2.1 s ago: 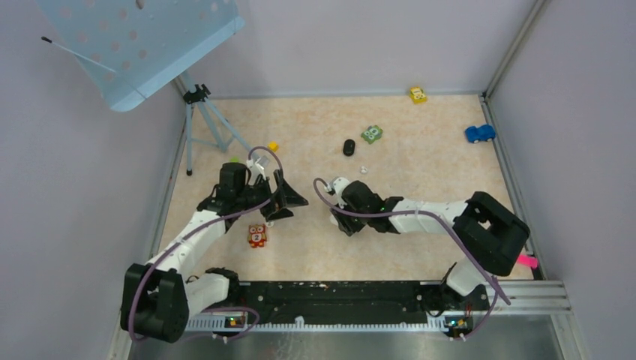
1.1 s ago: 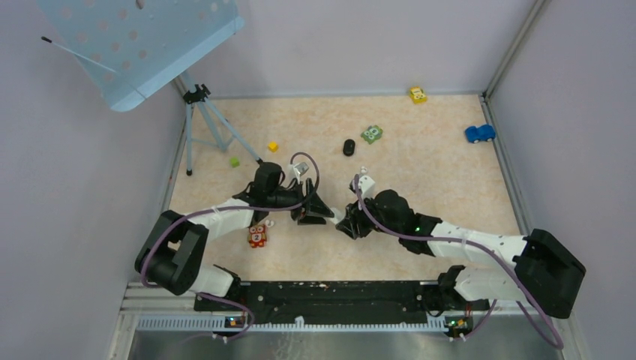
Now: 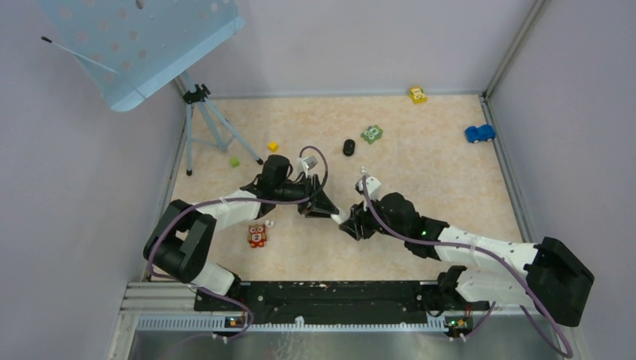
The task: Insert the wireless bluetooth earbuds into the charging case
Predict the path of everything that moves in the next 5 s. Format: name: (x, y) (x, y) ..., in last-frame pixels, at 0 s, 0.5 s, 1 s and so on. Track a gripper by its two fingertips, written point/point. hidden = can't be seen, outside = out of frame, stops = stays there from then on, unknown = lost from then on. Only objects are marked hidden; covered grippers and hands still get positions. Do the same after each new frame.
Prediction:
robot's right gripper: (340, 225)/(348, 219) (335, 225)/(354, 212) (350, 196)/(361, 189) (344, 211)/(346, 208) (344, 209)/(344, 209) (343, 206)/(342, 207) (343, 200)/(340, 203) (349, 203)/(343, 201) (347, 197)/(359, 187) (341, 213)/(350, 204) (338, 213)/(342, 207)

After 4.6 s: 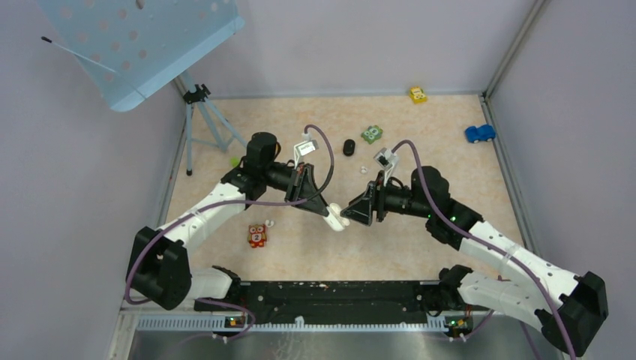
white charging case: (336, 217) (336, 217) (337, 216) (355, 211) (374, 206) (374, 203) (380, 217) (393, 239) (392, 258) stops
robot's left gripper: (329, 212)/(329, 212) (329, 212)/(329, 212) (330, 211)/(330, 211) (331, 201)/(332, 206) (351, 206)/(367, 205) (361, 202)/(375, 199) (368, 202)/(375, 201) (370, 205)/(370, 205) (362, 201)/(362, 201) (335, 203)/(340, 202) (329, 203)/(339, 201)
robot's right gripper: (341, 212)/(348, 204) (338, 213)/(342, 208) (340, 211)/(340, 210) (361, 206)/(362, 206) (385, 202)/(386, 202) (379, 198)/(380, 198) (380, 201)/(381, 201) (370, 198)/(395, 198) (383, 200)/(406, 201) (390, 226)/(411, 232) (384, 256)/(402, 259)

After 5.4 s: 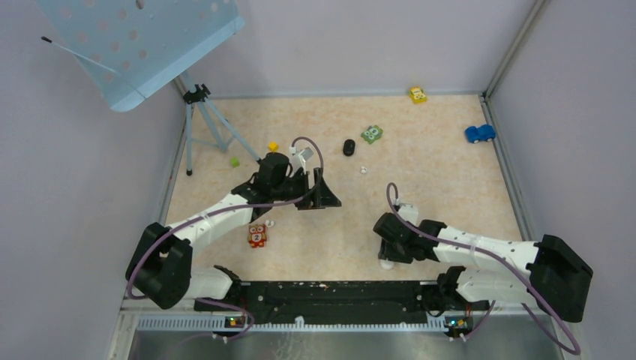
white charging case: (388, 260) (357, 241) (356, 237) (352, 233) (352, 229) (353, 226) (353, 225) (349, 215) (345, 202) (345, 197) (344, 197)
robot's left gripper: (326, 206)/(340, 203) (338, 229)/(346, 224) (338, 232)/(347, 228) (341, 233)/(349, 234) (345, 228)/(351, 230) (346, 226)/(353, 228) (351, 226)/(352, 226) (349, 219)/(350, 219) (341, 204)/(342, 203) stops
robot's right gripper: (381, 255)/(392, 256) (350, 237)/(359, 235) (351, 230)/(361, 231) (349, 224)/(356, 230) (348, 222)/(354, 229) (350, 217)/(355, 225) (348, 216)/(355, 226) (355, 205)/(364, 217) (351, 207)/(361, 211) (346, 204)/(350, 204) (344, 204)/(345, 202)

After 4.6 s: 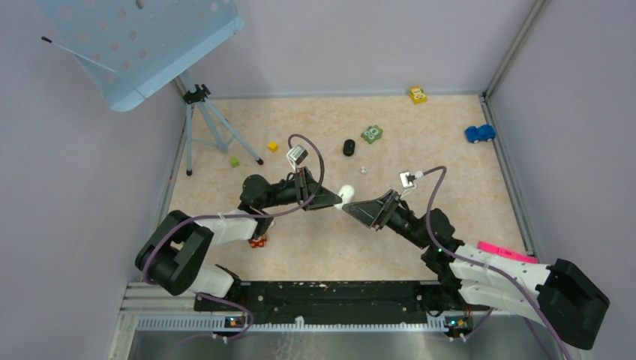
white charging case: (345, 197) (344, 197) (344, 201) (338, 201) (338, 199) (334, 208) (330, 217) stops
robot's left gripper: (342, 199)/(342, 198) (341, 201)/(341, 200) (340, 203)/(340, 202) (335, 205)/(336, 203) (337, 200)/(339, 197) (329, 214)/(331, 210) (328, 218)/(331, 214) (329, 219)/(331, 215) (330, 217)/(332, 213) (329, 218)/(332, 215) (325, 227)/(337, 210)
robot's right gripper: (344, 204)/(346, 203) (346, 205)/(347, 203) (348, 209)/(351, 207) (353, 208)/(366, 203) (348, 223)/(365, 202) (346, 224)/(360, 203) (333, 227)/(347, 206) (329, 224)/(339, 209) (329, 220)/(333, 215) stops

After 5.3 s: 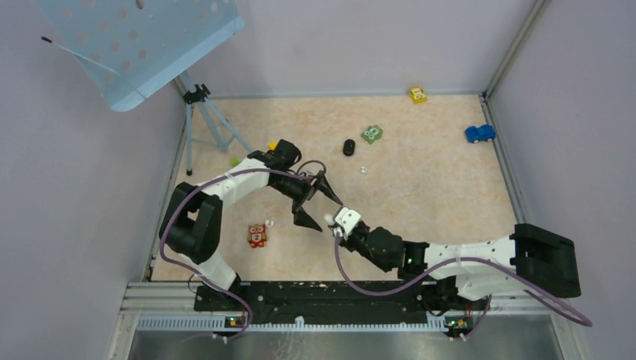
white charging case: (330, 221) (352, 221) (376, 220) (365, 219) (359, 215) (354, 212) (353, 209) (353, 206) (354, 203) (357, 200) (359, 199)
robot's left gripper: (324, 228)/(342, 204) (334, 207)/(348, 185) (335, 188)/(351, 175) (311, 162)/(334, 160) (321, 182)/(335, 185) (340, 204)/(345, 205) (348, 212)/(350, 212) (352, 210)/(353, 209) (353, 206)/(354, 206) stops
robot's right gripper: (329, 223)/(334, 218) (344, 226)/(349, 222) (375, 222)/(379, 220) (364, 226)/(368, 225) (360, 213)/(361, 212) (356, 212)/(356, 211) (354, 207)/(352, 206) (356, 207)/(353, 206) (359, 206)/(356, 205) (373, 198)/(384, 202) (373, 199)/(382, 199)

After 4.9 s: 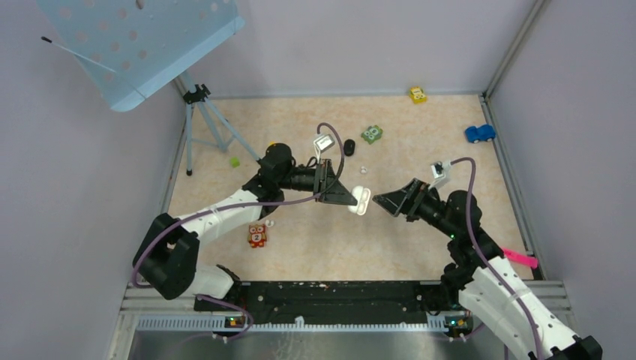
white charging case: (360, 200) (358, 197) (358, 195) (358, 194) (358, 194) (358, 193) (358, 190) (361, 171) (361, 152) (352, 130) (344, 110)
robot's left gripper: (356, 202)/(357, 201) (354, 200)/(354, 199) (354, 197)/(353, 196) (354, 195)/(354, 195) (355, 195)/(354, 194) (355, 195)/(354, 194) (355, 195)/(354, 194) (355, 186)/(354, 184) (359, 149)/(357, 147) (341, 113)/(338, 111) (339, 113)/(336, 111)
robot's right gripper: (375, 196)/(387, 199) (376, 204)/(378, 197) (374, 210)/(370, 204) (374, 206)/(367, 198) (370, 198)/(363, 195) (362, 192)/(358, 190) (362, 193)/(356, 191) (367, 201)/(355, 192) (374, 182)/(358, 169) (371, 142)/(354, 132) (366, 119)/(348, 109)

